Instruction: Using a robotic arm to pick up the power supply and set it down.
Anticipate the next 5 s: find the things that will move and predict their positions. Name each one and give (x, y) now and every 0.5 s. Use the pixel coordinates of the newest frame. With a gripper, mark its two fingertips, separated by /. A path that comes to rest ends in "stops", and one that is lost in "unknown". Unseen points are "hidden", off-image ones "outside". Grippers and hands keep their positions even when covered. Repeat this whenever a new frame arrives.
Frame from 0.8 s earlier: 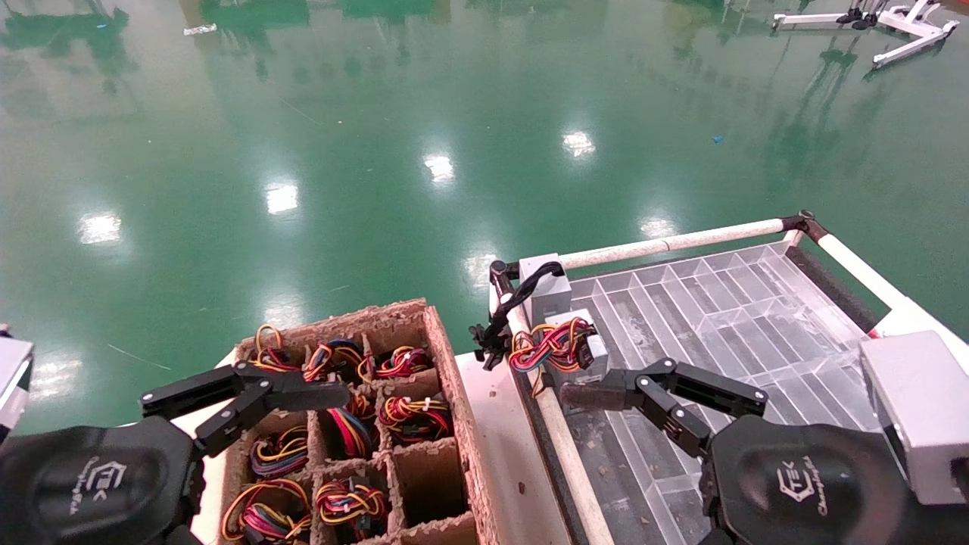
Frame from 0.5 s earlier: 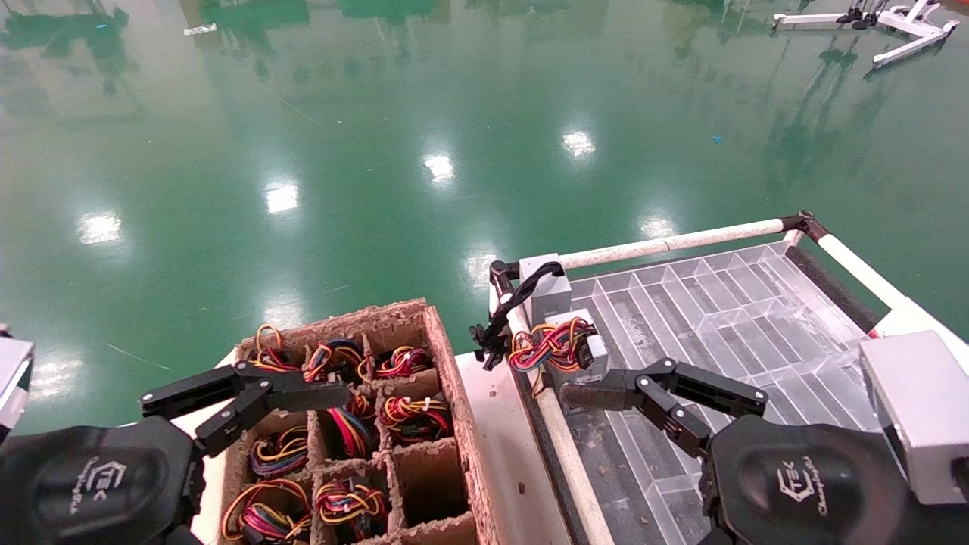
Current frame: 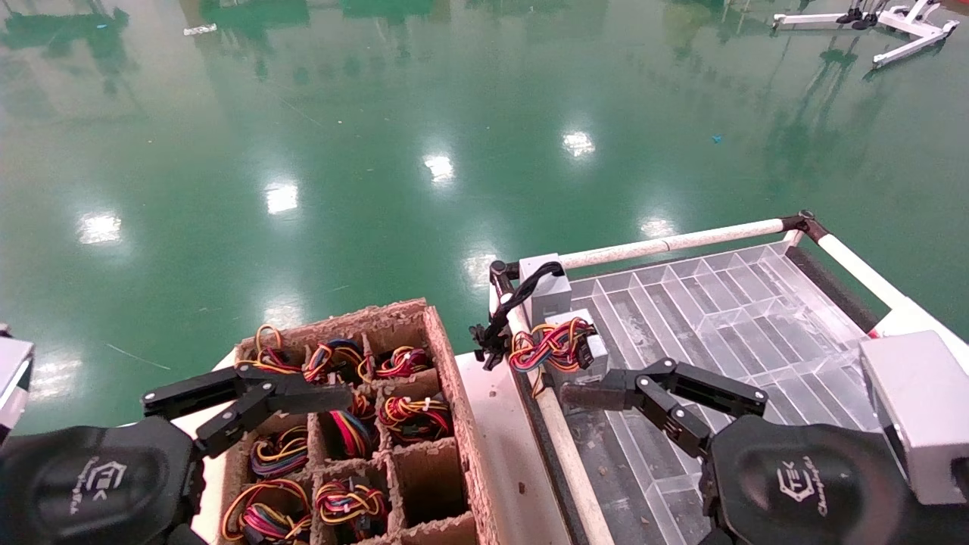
grey power supply with coloured cables: (416, 424) (416, 424) (416, 424) (416, 424) (416, 424) (416, 424) (416, 424) (414, 402) (413, 381) (422, 312) (589, 159)
robot's left gripper: outside/(347, 394) (356, 543)/(357, 406) (371, 500)/(371, 434) (375, 473)/(375, 457) (375, 469)/(375, 461) (375, 469)/(375, 461) (375, 471)/(375, 459) (373, 494)/(372, 439) (359, 536)/(360, 410) outside/(348, 395) outside/(346, 393)
robot's right gripper: outside/(572, 430) outside/(572, 430) (529, 495)/(544, 395) (461, 451)/(474, 373) (420, 453)/(425, 379) (411, 453)/(414, 393) (415, 436)/(417, 405) (417, 419)/(418, 410) (409, 356)/(410, 350) (441, 213)/(442, 206) (586, 93)/(589, 85)

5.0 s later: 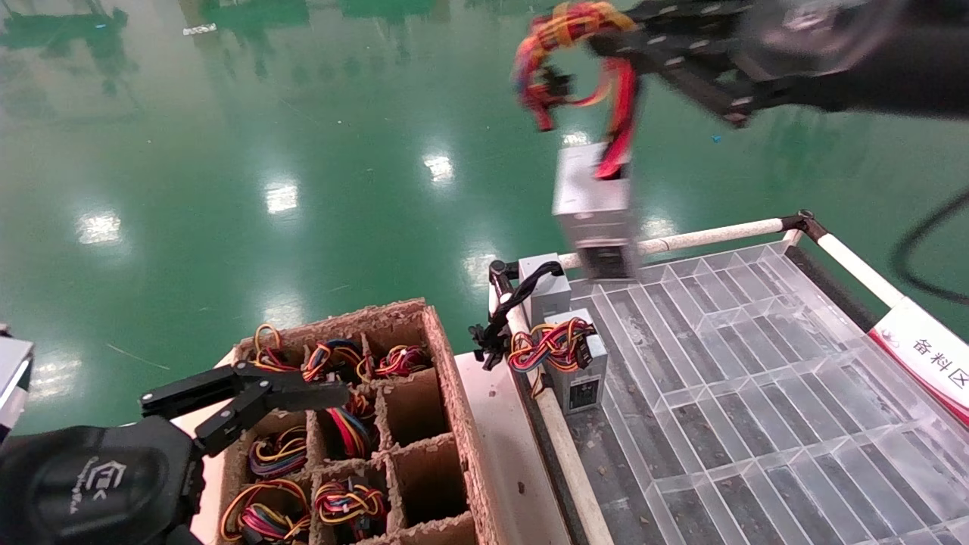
grey power supply with coloured cables: (589, 159) (668, 313) (627, 343) (587, 373) (574, 397) (581, 408) (598, 407) (608, 404) (609, 407) (604, 425) (603, 430)
robot's right gripper: (586, 93)/(589, 85) (670, 193)/(672, 186) (611, 285)/(612, 278) (562, 313)/(562, 306) (553, 343)/(554, 336) (572, 346)/(573, 340) (602, 342)/(603, 336) (625, 338)/(626, 333) (624, 333)/(626, 320) (623, 325)/(631, 287) (610, 352)/(623, 288)

